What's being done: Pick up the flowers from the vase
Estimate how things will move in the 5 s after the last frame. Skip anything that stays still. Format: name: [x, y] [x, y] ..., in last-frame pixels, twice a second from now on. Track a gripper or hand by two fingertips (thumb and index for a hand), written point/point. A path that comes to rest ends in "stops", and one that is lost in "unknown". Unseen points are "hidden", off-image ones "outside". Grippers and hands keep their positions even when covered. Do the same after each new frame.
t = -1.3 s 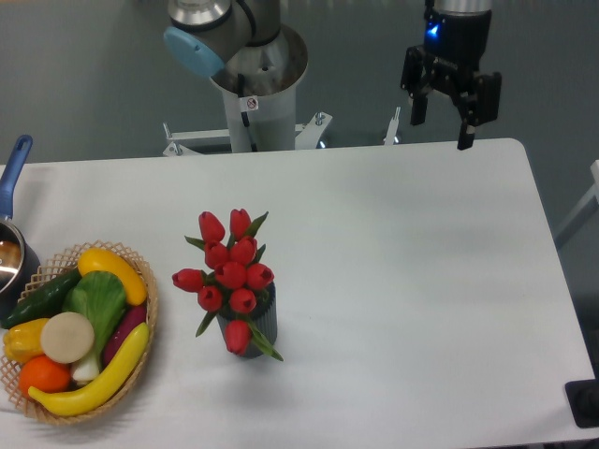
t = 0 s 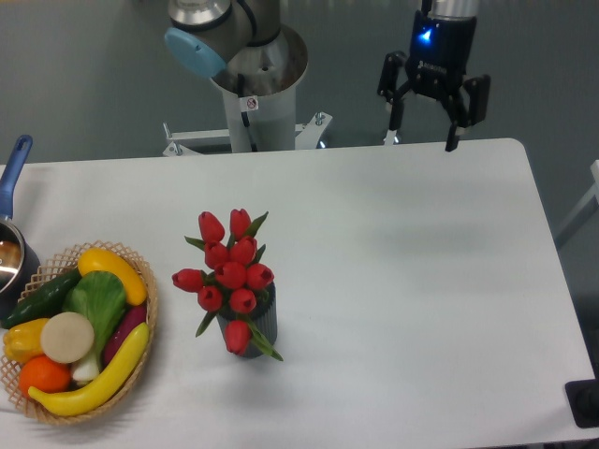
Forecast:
bouquet of red tulips: [231, 279] [231, 279] [231, 279] [231, 279] [231, 279] [231, 279] [230, 279] [229, 279] [226, 278] [226, 272] [226, 265]
gripper: [450, 147]/[397, 128] [405, 169]/[350, 148] [378, 198]/[325, 172] [334, 235]/[291, 201] [310, 275]/[270, 234] [272, 291]/[237, 246] [256, 303]/[224, 257] [248, 313]/[217, 267] [239, 309]/[218, 276] [234, 304]/[216, 277] [235, 292]/[214, 266]

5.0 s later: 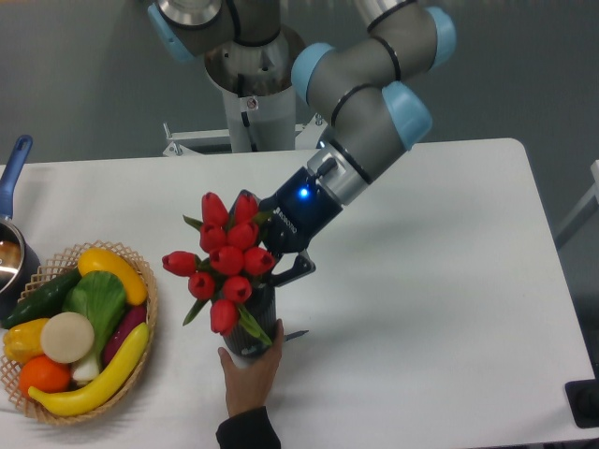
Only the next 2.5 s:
bouquet of red tulips: [226, 265] [219, 222] [231, 185] [300, 171] [369, 176] [379, 183]
dark grey ribbed vase: [248, 317] [245, 314] [244, 314] [246, 321] [252, 335] [257, 338]
human hand: [222, 350]/[279, 321] [229, 347]/[278, 321] [229, 349]/[279, 323] [231, 359]/[281, 331] [247, 394]/[290, 359] [264, 423]/[298, 384]
gripper: [235, 292]/[214, 266] [225, 256]/[200, 228] [231, 231]/[200, 201] [306, 216]/[270, 190] [380, 220]/[342, 199] [375, 227]/[339, 206]

